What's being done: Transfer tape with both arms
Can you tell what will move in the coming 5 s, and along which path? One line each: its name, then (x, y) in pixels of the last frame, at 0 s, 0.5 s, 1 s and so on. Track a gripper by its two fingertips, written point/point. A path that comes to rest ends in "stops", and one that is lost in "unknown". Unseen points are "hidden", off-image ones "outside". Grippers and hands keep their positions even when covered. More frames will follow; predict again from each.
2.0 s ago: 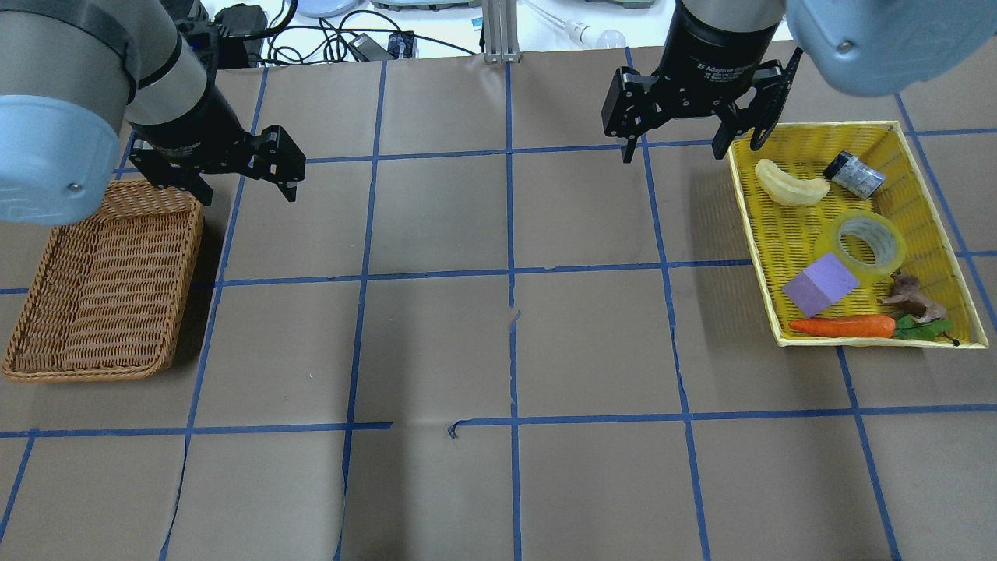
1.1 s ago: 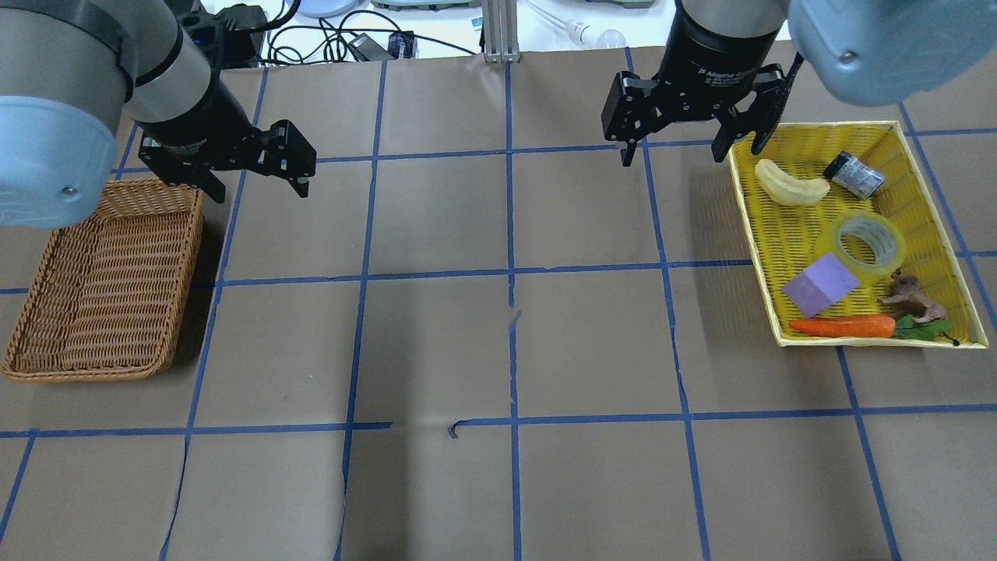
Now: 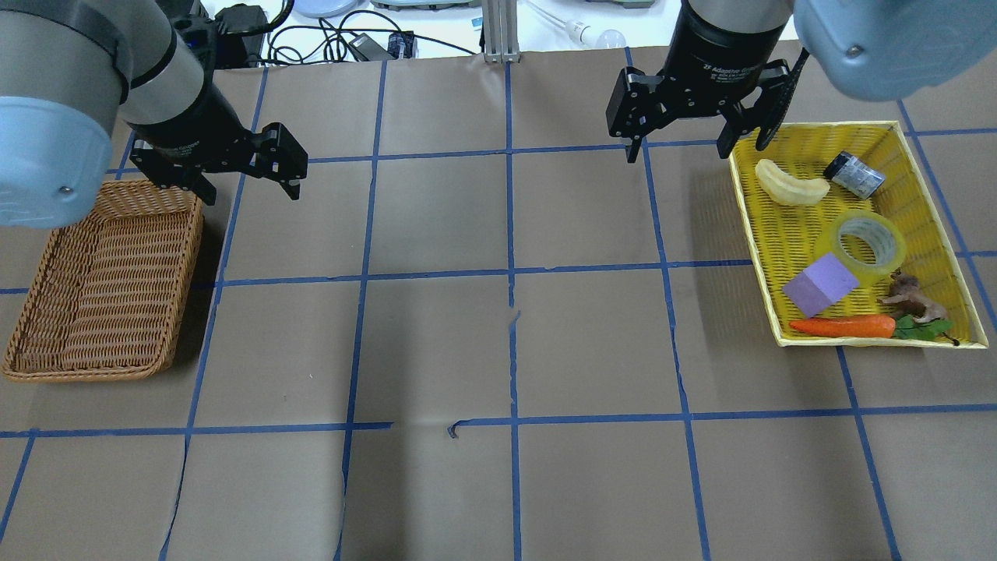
yellow tape roll: (865, 248) (865, 248) (865, 248) (865, 248) (865, 248) (865, 248) (865, 248) (867, 224) (817, 160) (715, 124) (594, 141)
robot's right gripper: (634, 155)/(718, 152) (635, 155)/(719, 152) (655, 152)/(738, 145) (748, 140)/(822, 125) (850, 167)/(900, 140) (869, 214)/(906, 186) (870, 242)/(895, 225) (885, 220)/(894, 214) (854, 134)/(866, 129) (722, 98)/(734, 94) (595, 126)/(606, 124)

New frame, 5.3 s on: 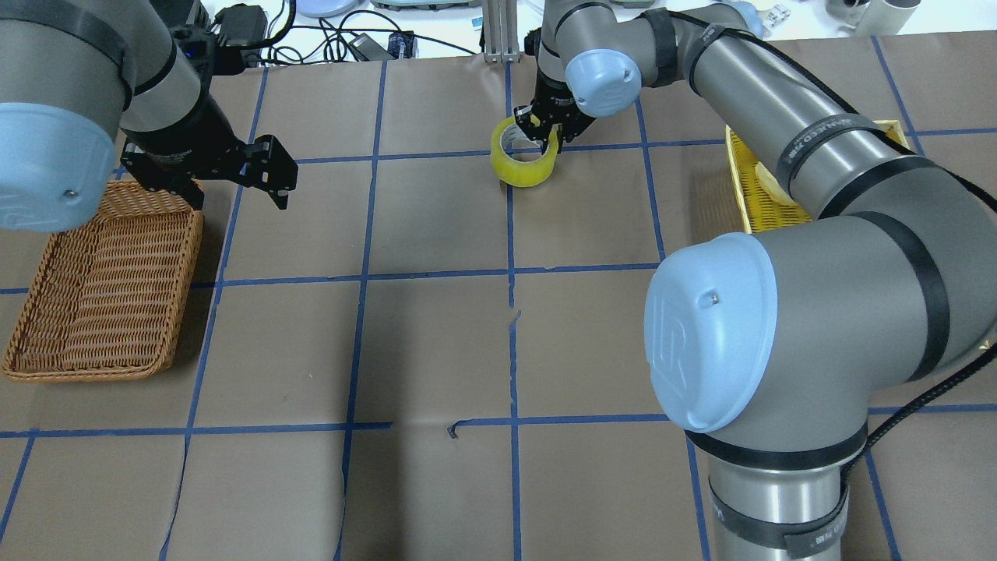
yellow tape roll: (525, 151) (511, 167) (513, 167) (513, 167) (513, 167) (513, 167) (513, 167) (513, 165) (505, 154) (420, 131) (263, 138)
robot's left gripper: (205, 204)/(282, 202) (202, 204)/(280, 203) (208, 206)/(284, 205) (253, 160)/(319, 153) (350, 122)/(407, 107) (424, 140)/(474, 125) (456, 168)/(503, 154) (471, 180)/(506, 169) (480, 165)/(492, 162) (401, 136)/(414, 133) (218, 138)/(232, 135)
robot's right gripper: (549, 147)/(561, 146) (527, 159)/(549, 157) (513, 133)/(565, 128) (583, 101)/(648, 93) (667, 149)/(745, 145) (669, 152)/(749, 147) (671, 135)/(752, 129) stops

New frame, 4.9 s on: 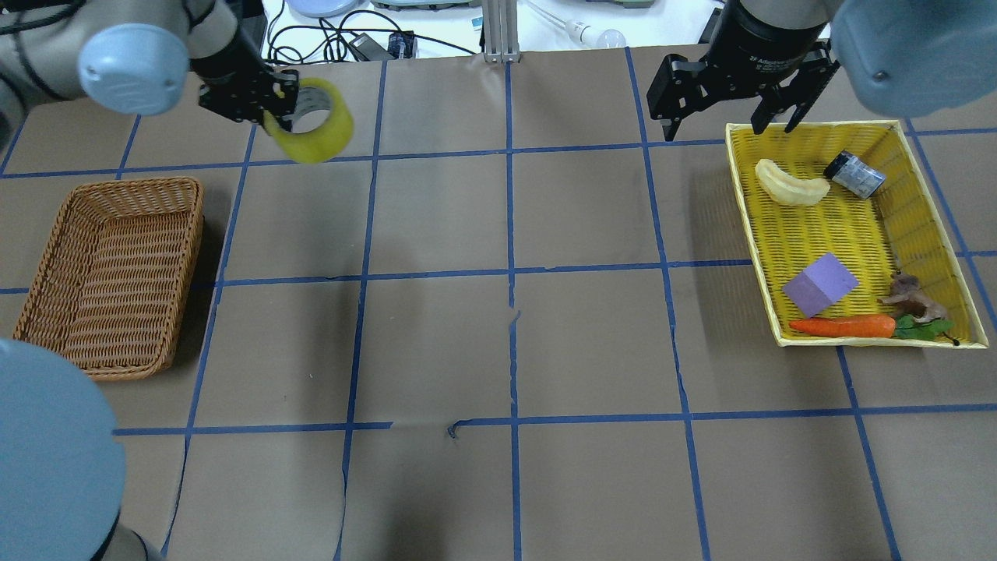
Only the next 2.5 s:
yellow tape roll: (308, 120) (149, 181) (122, 226) (116, 268) stops
robot's left gripper: (273, 131)/(287, 129) (107, 184)/(121, 182) (61, 246)/(73, 245) (47, 252)/(80, 249) (5, 222)/(69, 211) (103, 168)/(177, 153)

